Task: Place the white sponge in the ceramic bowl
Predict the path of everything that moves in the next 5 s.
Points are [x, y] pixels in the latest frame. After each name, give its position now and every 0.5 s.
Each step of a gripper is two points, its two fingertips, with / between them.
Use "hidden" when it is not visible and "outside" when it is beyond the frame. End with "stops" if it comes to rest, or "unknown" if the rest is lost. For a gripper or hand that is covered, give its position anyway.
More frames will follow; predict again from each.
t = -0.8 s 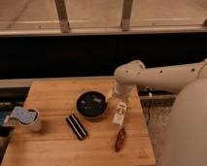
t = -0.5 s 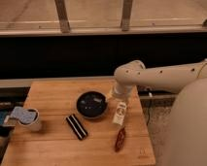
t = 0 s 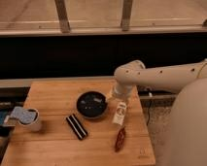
robot's right gripper: [107, 101]/[125, 103] [107, 101]/[125, 103] [107, 101]/[125, 103] [106, 101]/[124, 102] [87, 99]/[106, 96] [60, 102]/[78, 93] [35, 107]/[54, 94] [36, 107]/[55, 94] [29, 109]/[47, 95] [10, 115]/[28, 98] [8, 120]/[23, 101]

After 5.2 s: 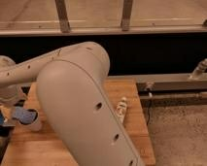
pale blue-white sponge: [23, 115] [23, 115] [25, 112] [25, 113] [28, 109] [36, 98] [49, 90] [61, 85] [74, 87] [91, 94] [93, 96]
robot's right gripper: [8, 121]/[22, 102] [9, 120]/[23, 102] [13, 122]/[25, 107] [19, 114]/[22, 111] [22, 106]/[23, 105] [32, 95]/[33, 94] [44, 87]/[46, 86] [59, 81]/[61, 80] [73, 83]/[74, 83] [91, 90]/[93, 90] [89, 91]/[97, 91]

